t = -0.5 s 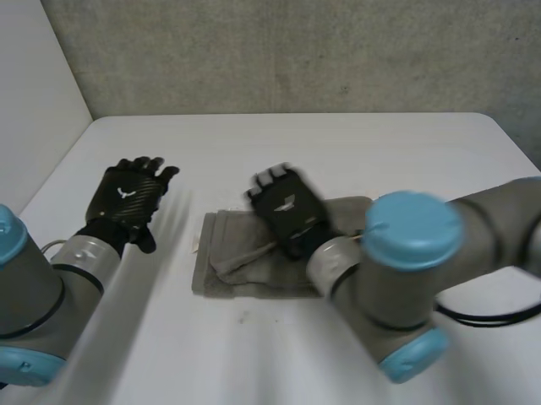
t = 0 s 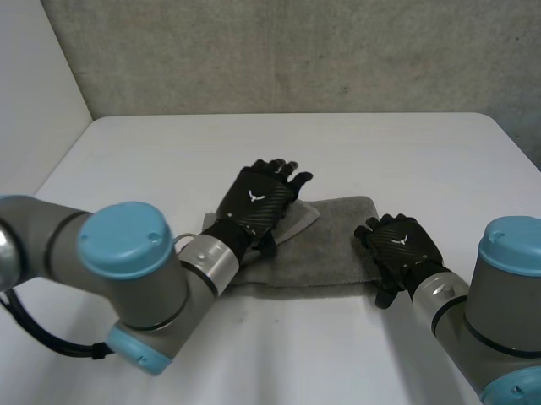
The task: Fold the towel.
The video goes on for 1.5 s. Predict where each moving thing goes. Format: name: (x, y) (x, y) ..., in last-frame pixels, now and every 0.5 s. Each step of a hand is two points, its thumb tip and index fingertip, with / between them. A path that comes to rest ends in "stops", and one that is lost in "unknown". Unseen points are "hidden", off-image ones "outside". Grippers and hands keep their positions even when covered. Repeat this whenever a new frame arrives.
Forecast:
gray towel: (289, 248) (290, 247) (289, 246) (264, 250)
left hand: (270, 252)/(309, 175) (227, 261)/(249, 188) (202, 271)/(221, 188) (173, 239)/(188, 156)
right hand: (382, 304)/(358, 231) (382, 285)/(365, 231) (381, 233)/(363, 185) (293, 234)/(264, 162)

